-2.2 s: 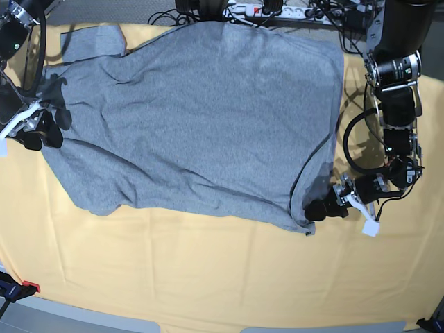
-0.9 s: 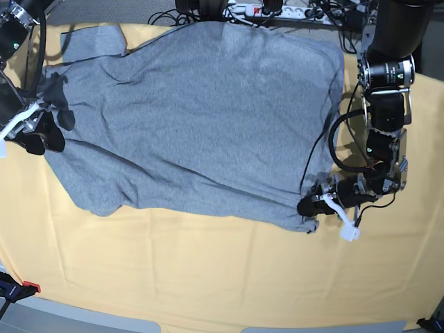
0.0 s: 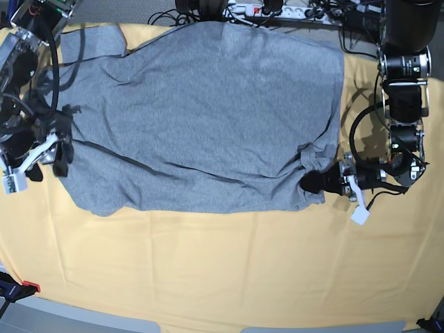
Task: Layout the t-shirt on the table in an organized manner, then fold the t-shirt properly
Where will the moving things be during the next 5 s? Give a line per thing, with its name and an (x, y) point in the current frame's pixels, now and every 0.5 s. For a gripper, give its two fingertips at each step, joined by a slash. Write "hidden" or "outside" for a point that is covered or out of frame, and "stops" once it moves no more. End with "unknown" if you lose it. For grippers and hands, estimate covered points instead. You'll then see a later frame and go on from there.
grey t-shirt: (200, 120) (197, 117) (196, 115) (195, 113) (201, 101) (198, 94) (195, 88) stops
robot's left gripper: (305, 182)/(304, 183) (293, 155)/(292, 154) (294, 149)/(293, 147) (300, 149)/(299, 148) (338, 167)/(337, 166) (333, 140)/(332, 138) (331, 124)/(330, 123) stops
robot's right gripper: (68, 179)/(45, 184) (70, 184)/(51, 185) (76, 178)/(64, 177) (77, 162)/(75, 163) (66, 112)/(63, 114) (58, 86)/(55, 87) (52, 72)/(50, 74) (36, 94)/(15, 109) (68, 139)/(50, 149) (80, 147)/(69, 147) (91, 148)/(84, 150)

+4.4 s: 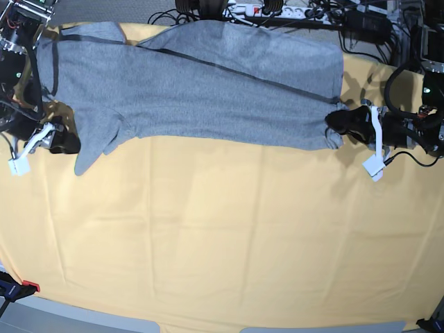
grey t-shirt: (194, 87) (194, 87) (194, 87) (194, 87) (194, 87) (194, 87) (195, 91) (199, 103) (199, 116) (199, 113) (199, 104)
robot's left gripper: (331, 124)/(330, 123) (331, 124)/(330, 123) (331, 124)/(330, 123) (331, 124)/(330, 123) (332, 127)/(331, 125) (332, 127)/(331, 125) (332, 130)/(331, 128) (342, 168)/(341, 167) (350, 200)/(348, 198) (347, 187)/(346, 186) (348, 161)/(335, 147)
robot's right gripper: (77, 153)/(65, 155) (90, 148)/(83, 149) (91, 148)/(84, 150) (87, 155)/(87, 155) (89, 162)/(88, 163) (102, 149)/(91, 152) (96, 151)/(95, 151) (88, 176)/(86, 177) (66, 215)/(64, 216) (89, 190)/(88, 192) (89, 178)/(87, 179)

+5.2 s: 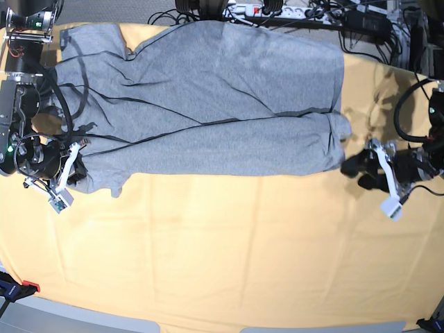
grey t-shirt: (199, 103) (199, 103) (199, 103) (200, 104) (204, 110) (206, 123) (205, 142) (203, 156) (202, 162) (202, 156) (202, 138)
robot's left gripper: (360, 182)/(344, 170) (348, 177)/(330, 171) (321, 168)/(306, 158) (315, 164)/(314, 164) (332, 196)/(331, 196) (343, 220)/(342, 220) (353, 261)/(352, 260) (360, 283)/(359, 283) (369, 287)/(368, 286) (369, 286)/(368, 286) (344, 246)/(343, 245)
robot's right gripper: (89, 177)/(87, 179) (92, 179)/(90, 180) (94, 179)/(92, 180) (96, 180)/(94, 181) (96, 180)/(94, 181) (95, 202)/(94, 203) (89, 240)/(87, 241) (74, 269)/(72, 270) (64, 275)/(61, 276) (61, 282)/(59, 283) (82, 233)/(80, 234)

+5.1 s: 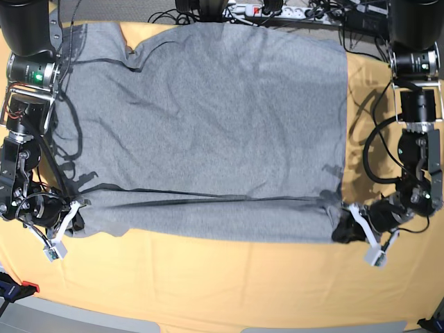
grey t-shirt: (203, 134) (200, 151) (194, 141) stops
robot's left gripper: (340, 238)/(339, 237) (376, 292)/(352, 287) (382, 274)/(357, 269) (365, 213)/(350, 202) (387, 220)/(373, 210) (384, 194)/(370, 185) stops
robot's right gripper: (83, 229)/(81, 229) (81, 290)/(61, 293) (82, 277)/(58, 282) (91, 208)/(74, 220) (46, 133)/(27, 141) (52, 82)/(34, 83) (52, 81)/(38, 78) (56, 84)/(53, 83) (42, 90)/(40, 90) (44, 102)/(36, 104) (91, 111)/(83, 115)

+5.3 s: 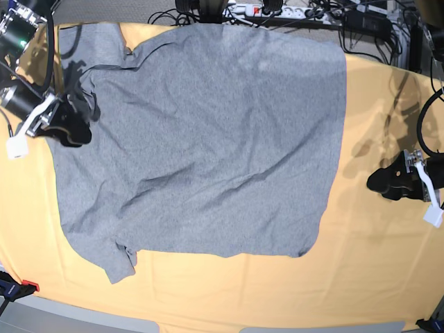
robot's left gripper: (384, 194)/(370, 185) (384, 193)/(370, 184) (384, 193)/(370, 184) (384, 193)/(370, 184) (384, 193)/(370, 184) (384, 193)/(370, 184) (384, 193)/(370, 184) (384, 193)/(370, 184) (384, 193)/(370, 184) (403, 188)/(389, 182) (409, 135)/(396, 132)
robot's right gripper: (87, 141)/(80, 146) (61, 108)/(51, 114) (75, 58)/(57, 63) (72, 56)/(56, 58) (96, 54)/(90, 56) (92, 46)/(90, 47) (67, 28)/(65, 29) (95, 19)/(93, 19) (95, 21)/(85, 23) (39, 30)/(23, 32) (28, 38)/(12, 43)

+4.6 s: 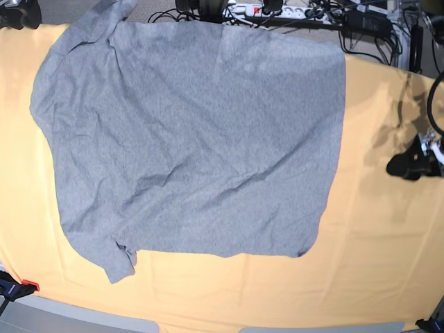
grey t-shirt: (191, 138) (191, 138) (191, 138) (191, 138) (191, 138) (191, 138) (191, 138) (191, 138) (191, 139) (190, 143) (189, 147)
robot's left gripper: (403, 180)/(390, 174) (408, 129)/(395, 127) (397, 128)/(381, 115) (381, 118)/(365, 107) (375, 106)/(360, 95) (392, 171)/(375, 162) (363, 210)/(342, 210) (345, 222)/(327, 230) (316, 221)/(299, 226) (305, 247)/(305, 247) (308, 278)/(307, 278)
robot's right gripper: (38, 29)/(23, 31) (27, 40)/(11, 45) (47, 64)/(32, 66) (42, 78)/(28, 80) (46, 86)/(33, 86) (37, 111)/(24, 113) (37, 117)/(24, 119) (38, 116)/(25, 118) (39, 116)/(27, 118) (40, 118)/(27, 120) (46, 127)/(33, 130)

